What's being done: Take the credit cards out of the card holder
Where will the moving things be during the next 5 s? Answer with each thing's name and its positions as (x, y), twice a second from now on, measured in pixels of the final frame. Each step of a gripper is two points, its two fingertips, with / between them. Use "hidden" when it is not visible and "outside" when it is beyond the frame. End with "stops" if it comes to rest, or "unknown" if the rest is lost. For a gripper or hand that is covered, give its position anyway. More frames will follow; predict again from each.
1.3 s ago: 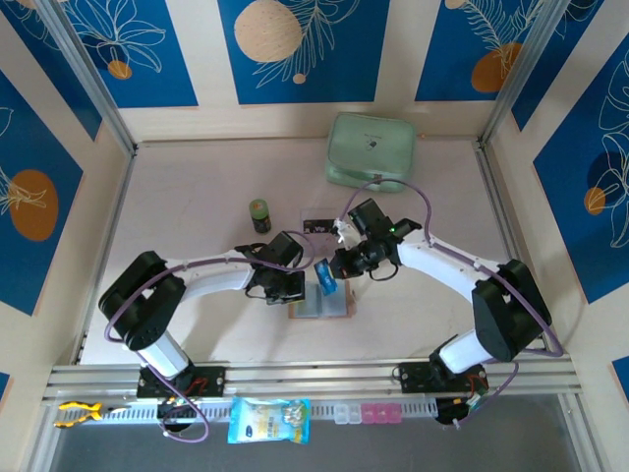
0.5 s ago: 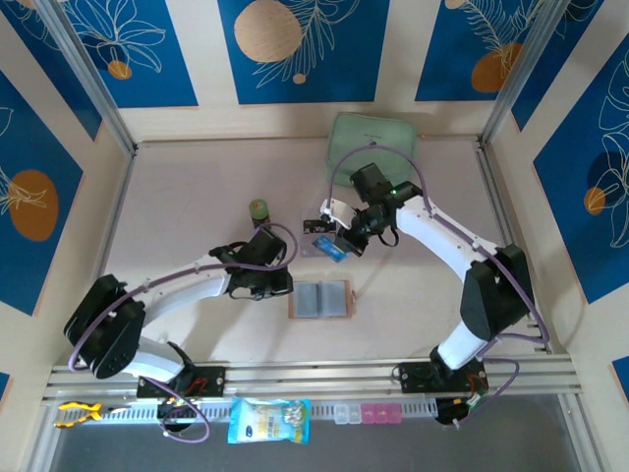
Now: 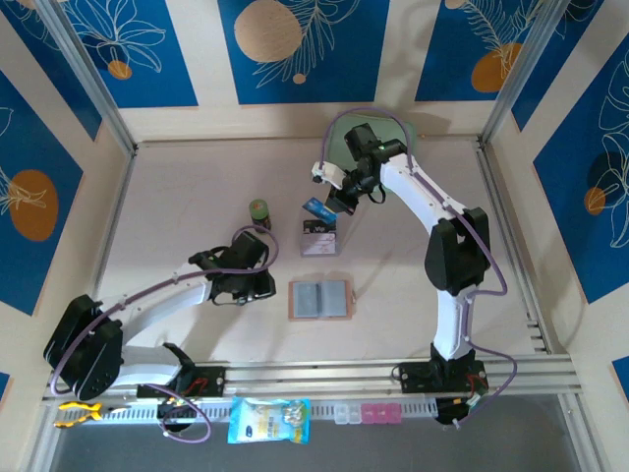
robot's left gripper: (265, 292)/(270, 291) (256, 291)/(262, 290) (252, 291)/(257, 289) (250, 291)/(256, 289) (249, 292)/(255, 290) (261, 289)/(266, 287) (276, 289)/(280, 289) (290, 295)/(290, 295) (294, 299)/(294, 299) (290, 304)/(290, 304) (288, 305)/(288, 305)
robot's right gripper: (328, 207)/(328, 207) (328, 199)/(328, 198) (329, 207)/(329, 207) (325, 211)/(326, 204) (325, 201)/(327, 192) (315, 208)/(319, 202) (311, 245)/(316, 243) (318, 276)/(324, 276) (313, 292)/(320, 293) (310, 295)/(319, 297) (309, 299)/(318, 301)

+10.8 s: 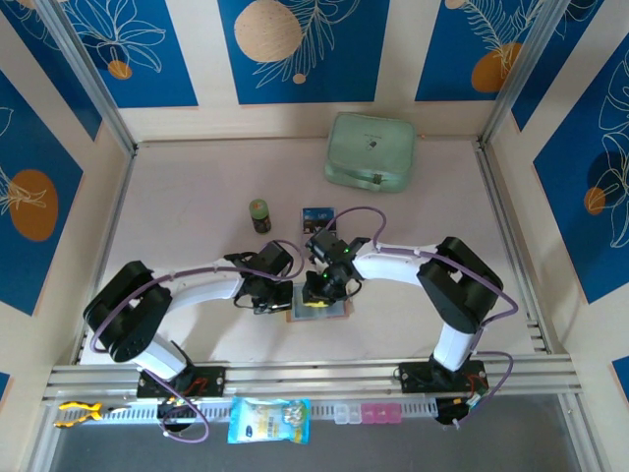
robot's left gripper: (286, 309)/(286, 309) (284, 309)/(284, 309) (283, 301)/(283, 301) (295, 296)/(301, 294) (299, 298)/(305, 296) (293, 298)/(302, 296) (300, 300)/(307, 298) (310, 294)/(319, 291) (320, 296)/(334, 293) (318, 293)/(332, 290) (291, 296)/(299, 295)
robot's right gripper: (309, 302)/(314, 303) (314, 302)/(319, 303) (316, 303)/(319, 303) (316, 302)/(320, 303) (316, 302)/(320, 303) (316, 302)/(320, 303) (315, 301)/(321, 302) (332, 280)/(339, 282) (346, 280)/(354, 284) (342, 284)/(349, 287) (320, 286)/(324, 287)

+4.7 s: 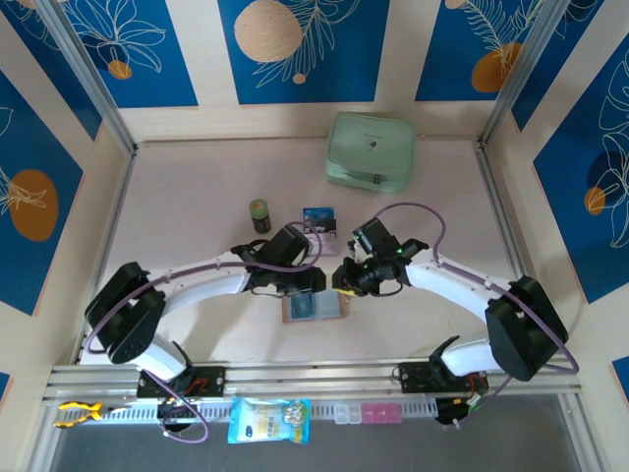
robot's left gripper: (309, 289)/(322, 287) (287, 299)/(291, 298) (290, 302)/(291, 302) stops
robot's right gripper: (335, 287)/(341, 289) (313, 293)/(317, 293) (309, 299)/(313, 300) stops

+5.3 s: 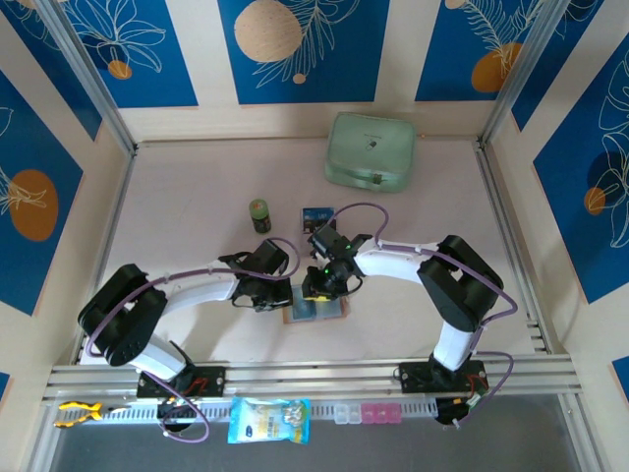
blue credit card: (303, 302) (302, 302) (302, 302) (302, 303) (302, 302) (305, 300) (310, 298) (312, 297) stops
robot's right gripper: (309, 296)/(317, 297) (311, 299)/(318, 300) (310, 298)/(316, 299) (311, 300)/(314, 301) (311, 301)/(313, 301) (314, 298)/(314, 298) (325, 294)/(325, 294) (326, 288)/(327, 288) (319, 292)/(322, 292) stops

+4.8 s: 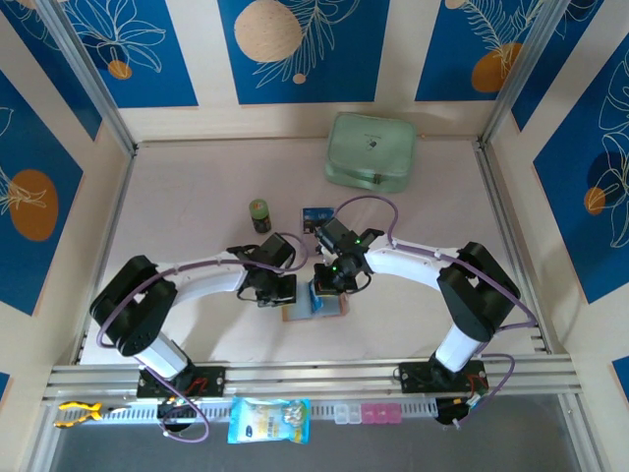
blue credit card: (316, 296) (316, 296) (323, 270) (329, 245) (328, 224) (319, 209) (319, 206) (317, 213) stops
robot's left gripper: (290, 302)/(291, 302) (294, 301)/(295, 301) (290, 299)/(291, 299) (284, 295)/(286, 295) (271, 289)/(275, 289) (257, 285)/(261, 284) (252, 285)/(256, 284) (252, 284)/(256, 283) (239, 280)/(268, 273) (207, 260)/(242, 255) (175, 235)/(212, 234)
robot's right gripper: (320, 293)/(320, 293) (320, 294)/(320, 294) (328, 281)/(328, 281) (339, 246)/(339, 246) (337, 223)/(337, 222) (326, 207)/(326, 207) (327, 206)/(327, 206) (329, 205)/(331, 197) (332, 214)/(345, 189) (350, 230)/(374, 210) (392, 228)/(423, 227)

